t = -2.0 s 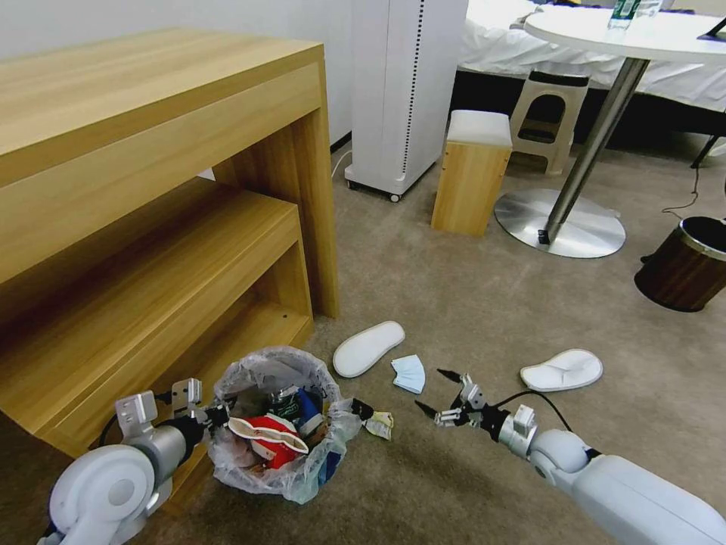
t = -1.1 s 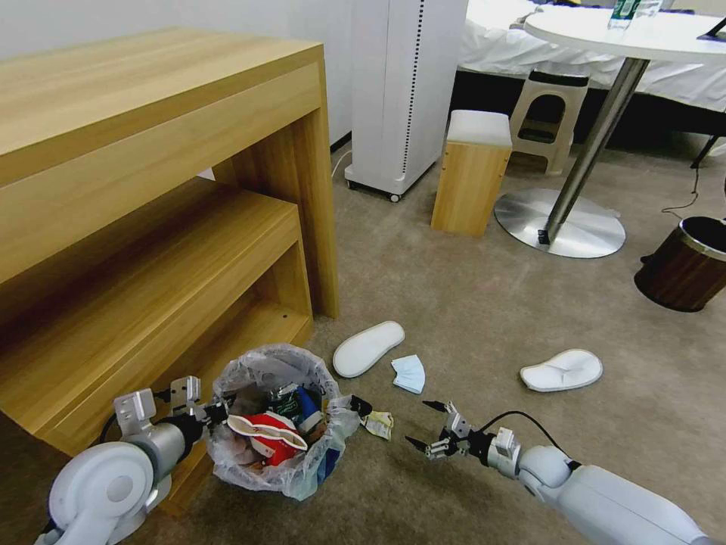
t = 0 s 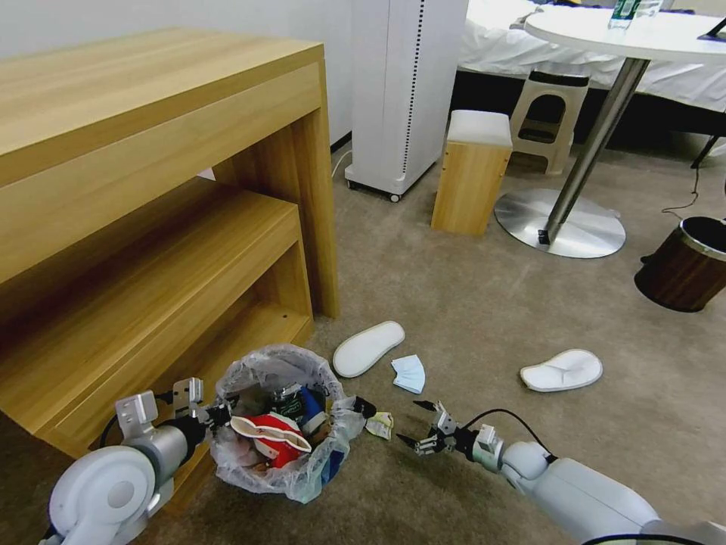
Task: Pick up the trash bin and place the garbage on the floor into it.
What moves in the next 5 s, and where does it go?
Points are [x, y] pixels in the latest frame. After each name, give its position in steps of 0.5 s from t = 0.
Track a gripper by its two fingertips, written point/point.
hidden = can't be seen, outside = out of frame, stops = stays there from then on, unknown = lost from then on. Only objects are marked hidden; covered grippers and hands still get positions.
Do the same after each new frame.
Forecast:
yellow snack wrapper: [379, 426] [378, 426] [378, 427] [378, 421] [378, 415] [378, 408] [376, 404] [376, 403] [379, 399] stops
robot's right gripper: [413, 404]/[397, 437] [393, 411]/[377, 443] [379, 417]/[364, 445] [394, 420]/[381, 447] [403, 419]/[390, 445] [394, 407]/[381, 429] [382, 411]/[377, 419] [384, 415]/[377, 424] [388, 409]/[375, 428] [386, 406]/[373, 423] [387, 401]/[374, 418]

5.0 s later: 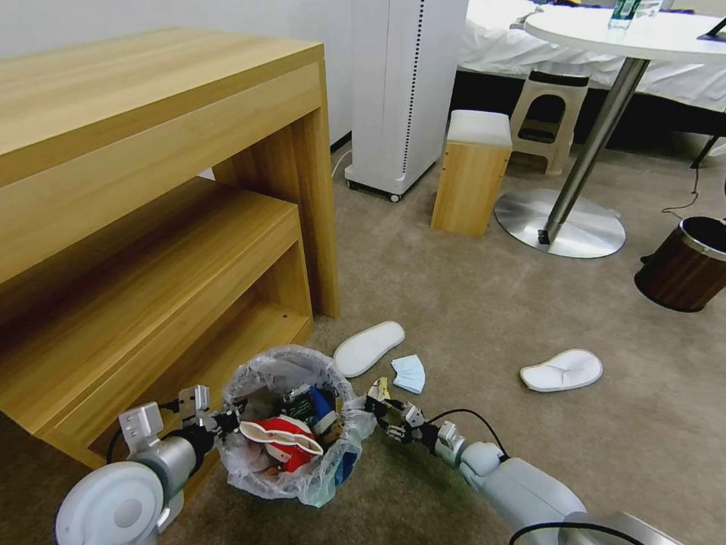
trash bin with plastic liner: [295, 426] [295, 426] [298, 425] [298, 425] [297, 425] [297, 426] [296, 427] [293, 434] [294, 436] [296, 441] [299, 444]
yellow snack wrapper: [378, 394] [378, 394] [378, 394] [378, 394] [374, 394] [372, 394] [370, 392] [382, 354] [402, 329] [380, 324] [365, 341]
robot's left gripper: [247, 405]/[247, 405] [247, 405]/[247, 405] [249, 405]/[250, 405] [249, 404]/[249, 404] [248, 405]/[248, 405] [248, 406]/[248, 406] [247, 407]/[247, 407] [244, 412]/[244, 412] [246, 415]/[246, 415] [250, 416]/[250, 416] [252, 419]/[253, 419]
robot's right gripper: [387, 401]/[374, 418] [391, 400]/[375, 422] [392, 394]/[374, 418] [385, 393]/[367, 417] [381, 397]/[371, 409] [377, 404]/[377, 404] [376, 401]/[376, 401] [390, 365]/[390, 365] [413, 337]/[413, 337] [395, 330]/[395, 330] [376, 358]/[376, 359]

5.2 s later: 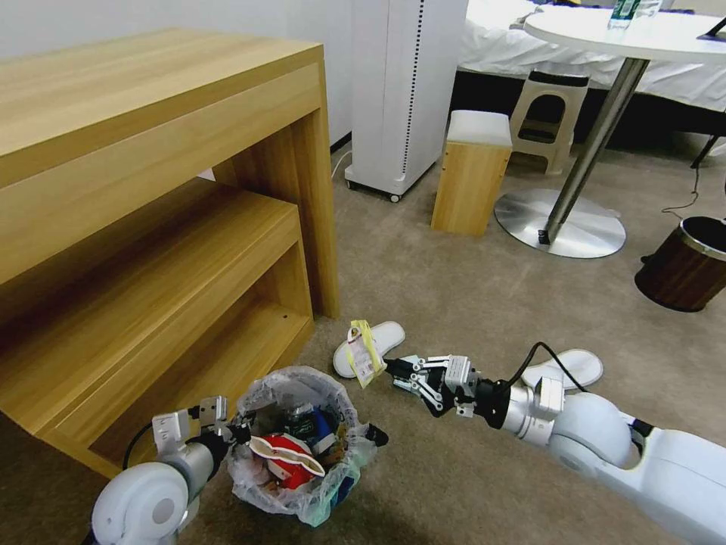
trash bin with plastic liner: [301, 445] [301, 440] [302, 436] [299, 431] [295, 426] [289, 423] [290, 420] [292, 424] stops
yellow snack wrapper: [364, 353] [326, 361] [288, 369] [272, 383] [261, 399] [270, 407] [277, 430] [269, 443] stops
robot's left gripper: [255, 419]/[256, 419] [262, 418]/[262, 418] [257, 417]/[258, 417] [253, 414]/[253, 414] [250, 409]/[251, 409] [245, 404]/[245, 404] stops
robot's right gripper: [377, 365]/[377, 365] [366, 374]/[366, 374] [307, 376]/[307, 377] [268, 399]/[268, 399] [277, 407]/[277, 408] [288, 407]/[288, 407] [295, 406]/[290, 429] [308, 377]/[293, 432] [338, 315]/[312, 365] [452, 266]/[416, 300] [517, 265]/[473, 284]

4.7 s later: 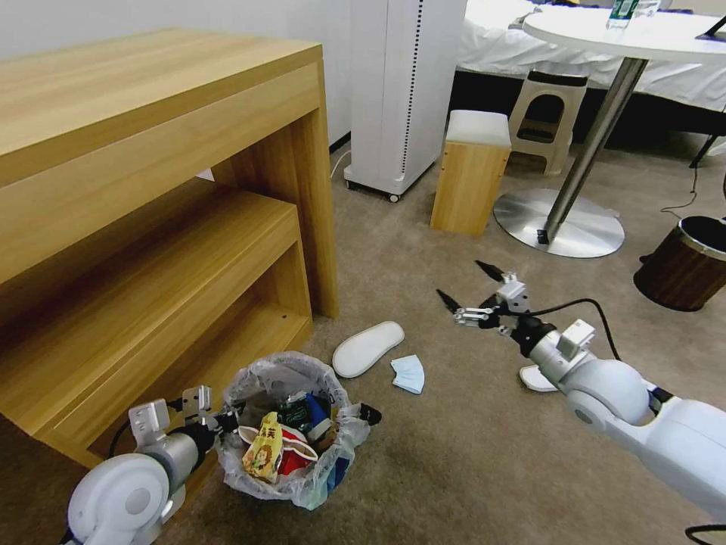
light blue face mask: [408, 374] [408, 374] [408, 374] [408, 374] [409, 375] [410, 382] [410, 389] [412, 404] [413, 411] stops
robot's right gripper: [486, 264]/[445, 291] [536, 270]/[489, 284] [534, 291]/[488, 306] [529, 295]/[483, 311] [528, 294]/[482, 311] [528, 293]/[482, 311] [521, 293]/[477, 312] [520, 292]/[476, 311] [510, 309]/[470, 332] [510, 329]/[478, 359] [507, 352]/[479, 380]

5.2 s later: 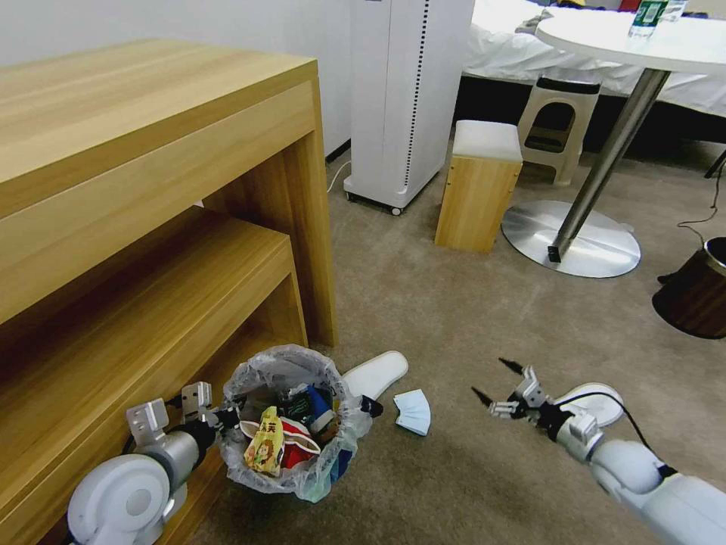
robot's right gripper: [499, 362]/[472, 391] [481, 386]/[459, 417] [477, 399]/[454, 426] [491, 400]/[462, 425] [472, 404]/[444, 426] [453, 413]/[427, 434] [447, 415]/[424, 435] [439, 419]/[418, 441] [439, 415]/[419, 437] [440, 404]/[420, 426] [436, 401]/[417, 422]

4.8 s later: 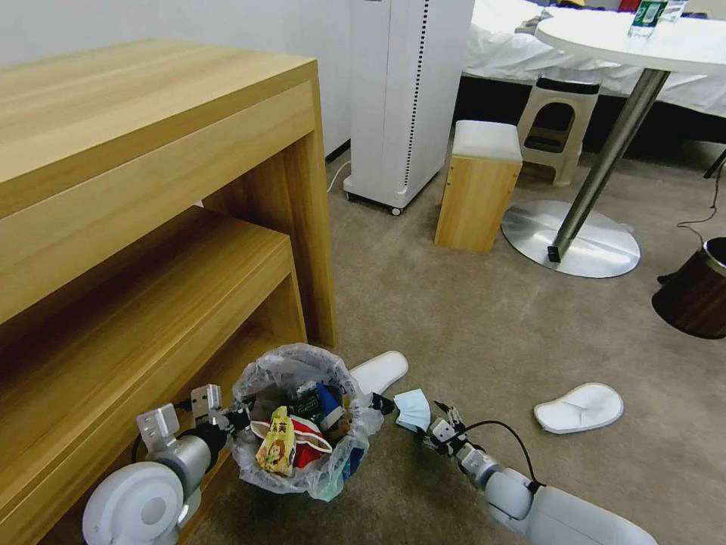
trash bin with plastic liner: [306, 421] [308, 421] [310, 420] [310, 421] [302, 428] [300, 434] [299, 438] [299, 440] [304, 440] stops
yellow snack wrapper: [277, 443] [279, 442] [281, 442] [281, 442] [274, 448] [271, 453] [270, 457] [271, 459] [275, 459] stops
light blue face mask: [413, 411] [413, 409] [414, 407] [418, 407] [433, 393] [459, 369] [444, 353] [418, 349] [398, 357] [385, 365] [368, 375]
robot's left gripper: [255, 402]/[256, 401] [257, 401]/[257, 401] [260, 400]/[261, 400] [260, 401]/[260, 401] [253, 409]/[253, 409] [252, 413]/[252, 413] [249, 417]/[250, 416] [251, 417]/[252, 417] [254, 415]/[254, 415] [263, 413]/[264, 413] [266, 413]/[266, 413]
robot's right gripper: [435, 404]/[416, 426] [432, 397]/[414, 417] [427, 400]/[419, 409] [426, 407]/[426, 407] [441, 391]/[441, 391] [480, 364]/[479, 364] [454, 344]/[454, 344] [423, 343]/[423, 343] [402, 351]/[402, 351] [385, 358]/[385, 359] [381, 362]/[381, 362]

